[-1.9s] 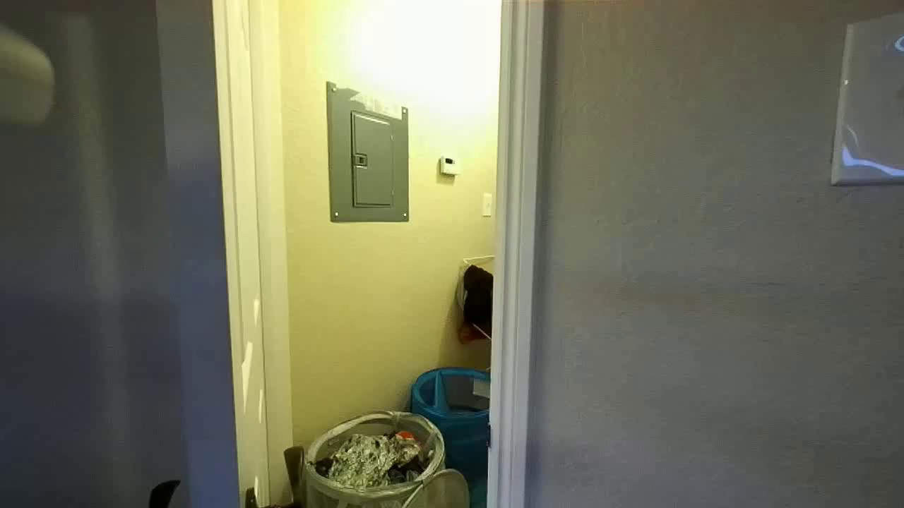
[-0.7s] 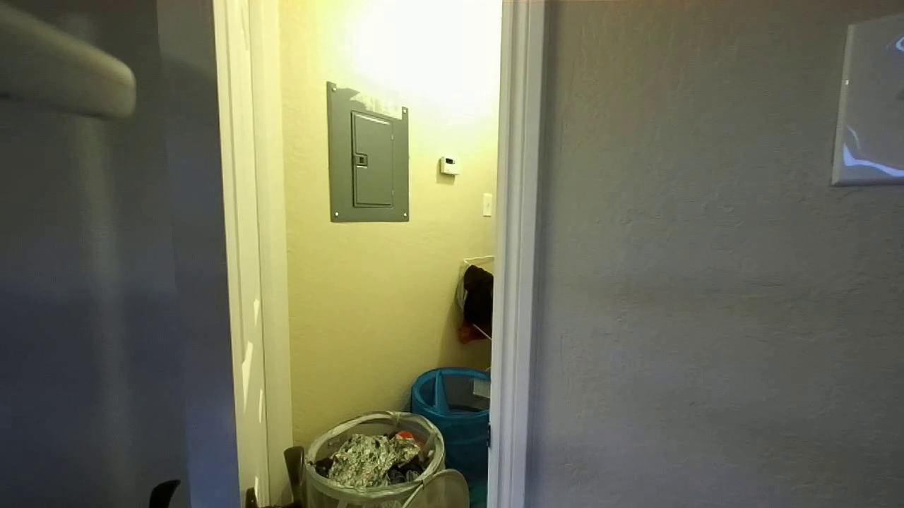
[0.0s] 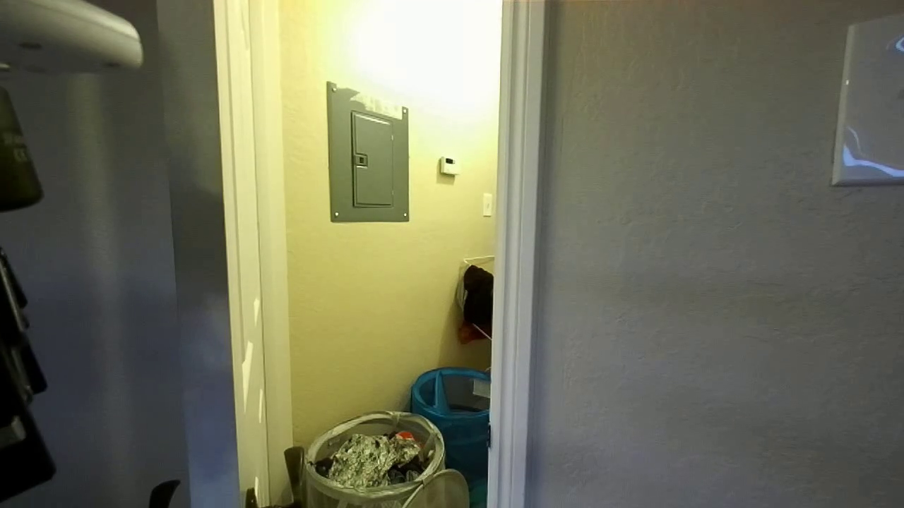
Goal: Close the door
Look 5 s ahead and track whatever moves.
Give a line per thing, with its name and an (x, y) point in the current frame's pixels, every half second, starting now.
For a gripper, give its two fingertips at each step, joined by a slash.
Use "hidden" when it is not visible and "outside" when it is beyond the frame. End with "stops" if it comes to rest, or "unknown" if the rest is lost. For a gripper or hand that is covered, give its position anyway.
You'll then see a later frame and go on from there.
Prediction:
white paneled door: (210, 254) (210, 254) (210, 254) (210, 254) (249, 254) (291, 254) (316, 254) (335, 254) (347, 254) (354, 254) (358, 254)
black robot gripper: (24, 488)/(35, 478) (81, 400)/(90, 392) (113, 329)/(120, 324) (155, 278)/(160, 271) (219, 276)/(224, 270) (275, 284)/(281, 278) (304, 285)/(311, 279) (324, 320)/(333, 313) (318, 389)/(329, 380) (317, 358)/(328, 350) (334, 318)/(343, 312)

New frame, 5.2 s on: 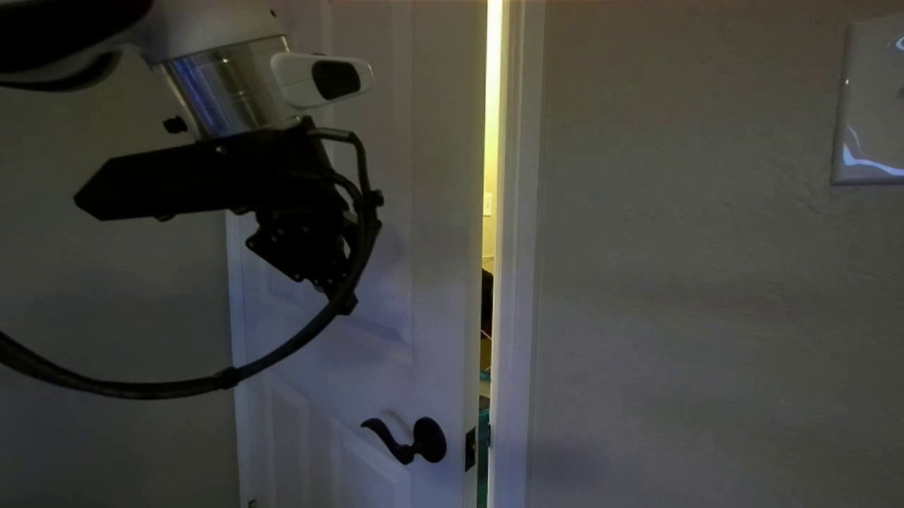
black robot gripper: (343, 312)/(352, 306) (398, 330)/(406, 327) (443, 317)/(452, 316) (460, 314)/(468, 314) (473, 314)/(480, 314) (484, 313)/(491, 313) (480, 312)/(487, 312) (468, 313)/(477, 312) (473, 306)/(481, 303) (479, 297)/(486, 293) (484, 320)/(492, 315)

